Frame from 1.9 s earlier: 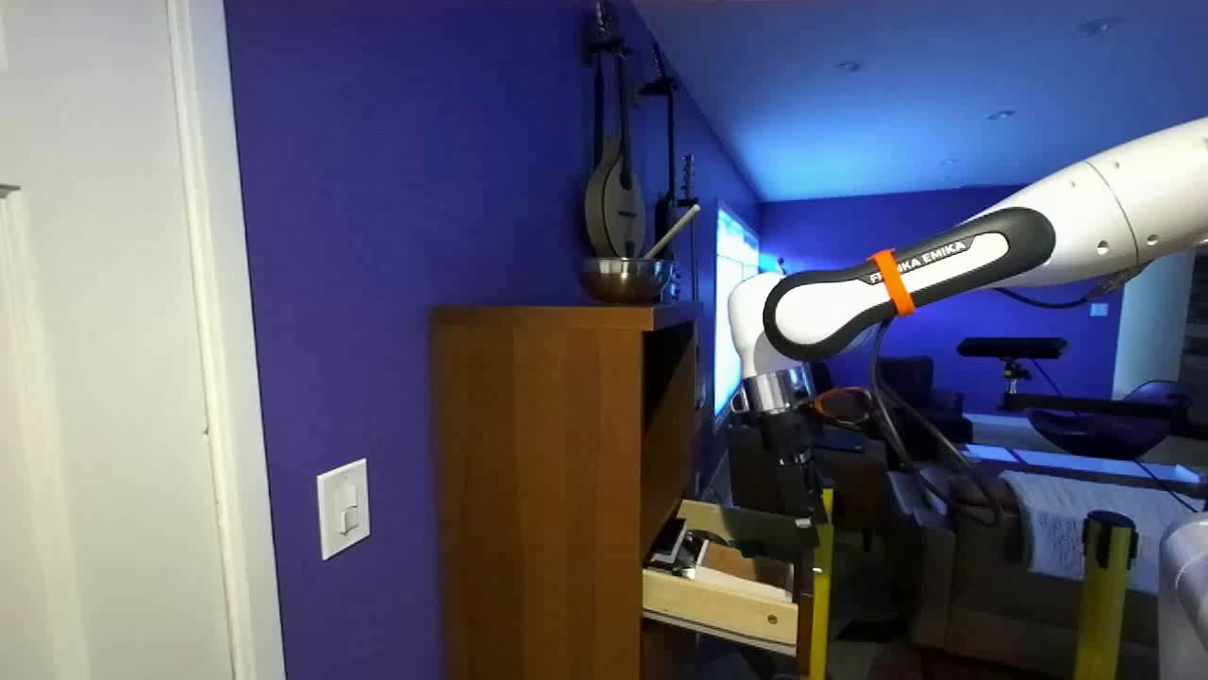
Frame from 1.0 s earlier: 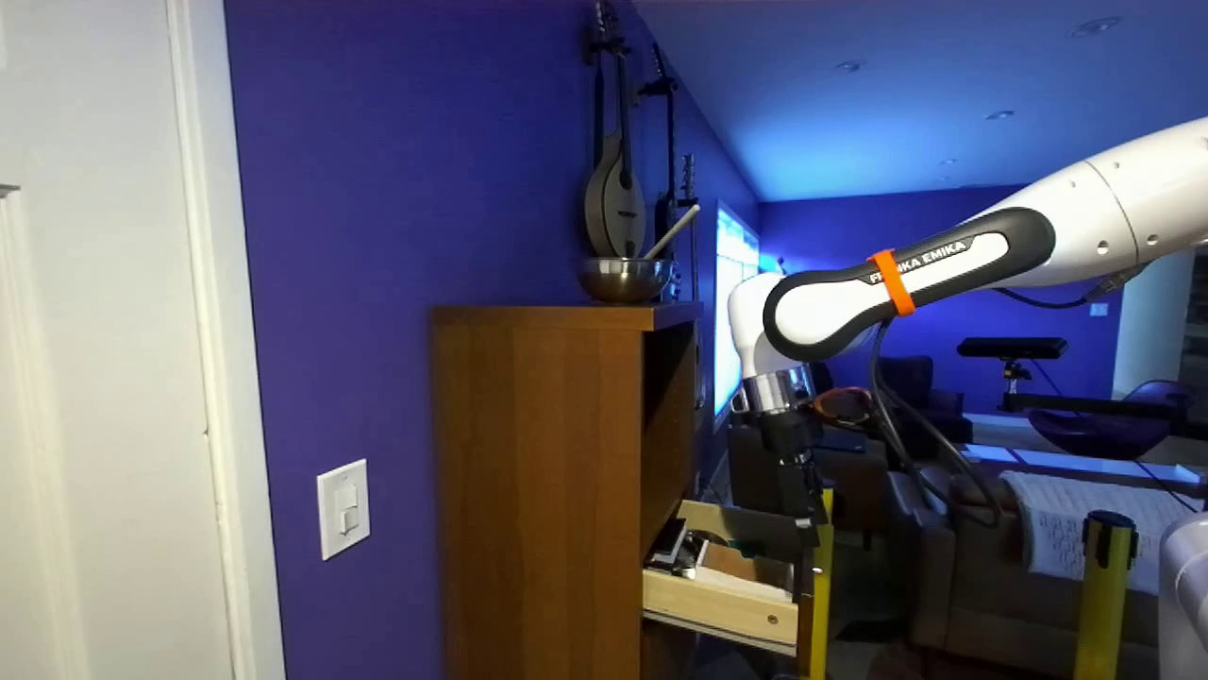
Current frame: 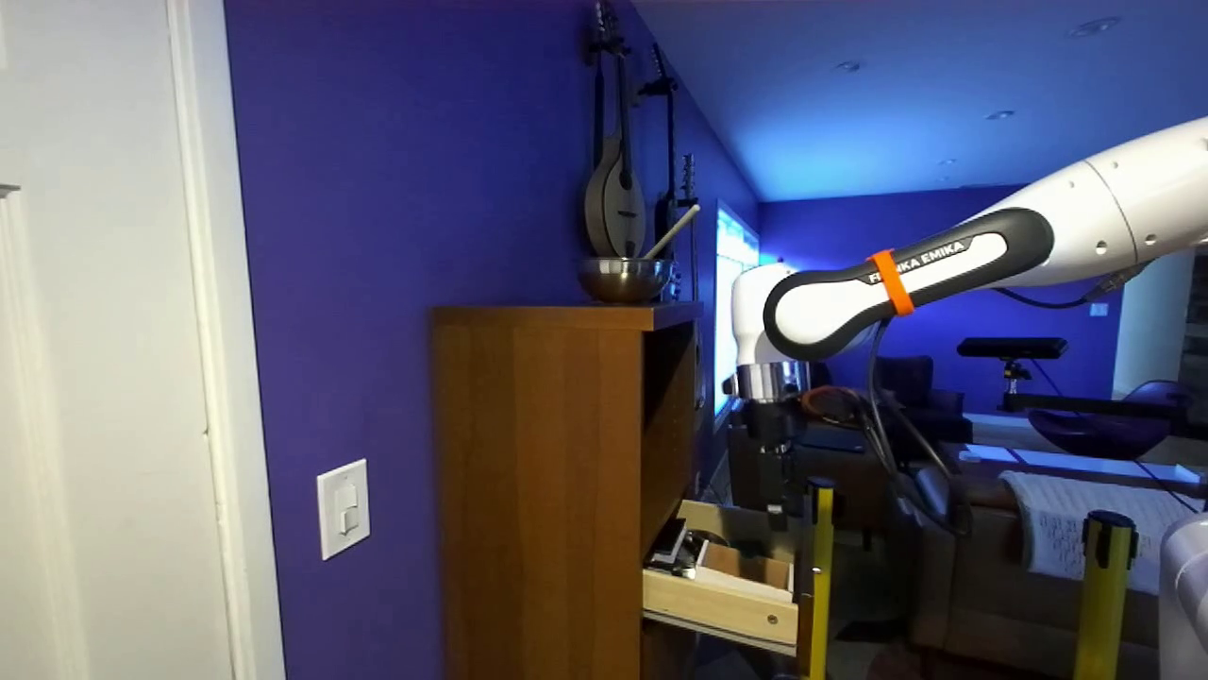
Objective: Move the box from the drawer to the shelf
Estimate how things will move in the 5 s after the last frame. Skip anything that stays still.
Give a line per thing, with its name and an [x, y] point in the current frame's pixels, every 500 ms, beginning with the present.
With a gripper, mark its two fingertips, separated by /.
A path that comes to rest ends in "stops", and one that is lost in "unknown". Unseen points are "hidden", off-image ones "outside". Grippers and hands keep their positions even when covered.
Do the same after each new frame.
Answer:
white cardboard box: [742, 587] [742, 587] [742, 587] [742, 587] [742, 587] [742, 587] [742, 587] [742, 587] [742, 587] [745, 583] [747, 548]
gripper: [790, 509]/[780, 531] [771, 497]/[760, 517] [767, 496]/[756, 516] [770, 495]/[759, 516] [773, 498]/[764, 522] [756, 503]/[750, 529] [746, 521]/[745, 547] [733, 537]/[732, 561] [725, 550]/[725, 559] [725, 552]/[725, 553] [726, 518]/[726, 518]

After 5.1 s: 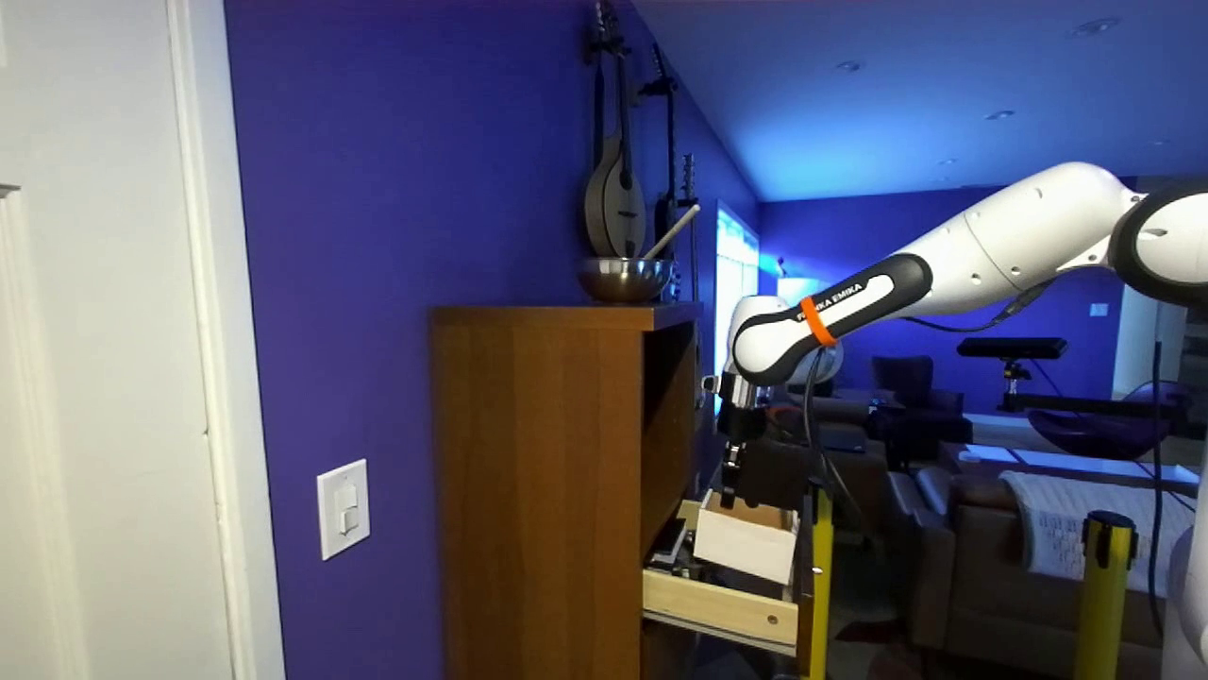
white cardboard box: [748, 536] [735, 497] [736, 497] [715, 490] [689, 483] [668, 479] [646, 475] [632, 473] stops
gripper: [728, 505]/[728, 506] [728, 469]/[728, 470] [728, 472]/[728, 472] [716, 465]/[715, 465] [699, 461]/[698, 461] [679, 454]/[677, 454] [670, 464]/[669, 464] [668, 464]/[663, 461] [674, 468]/[646, 455] [680, 456]/[642, 443] [725, 463]/[693, 455]

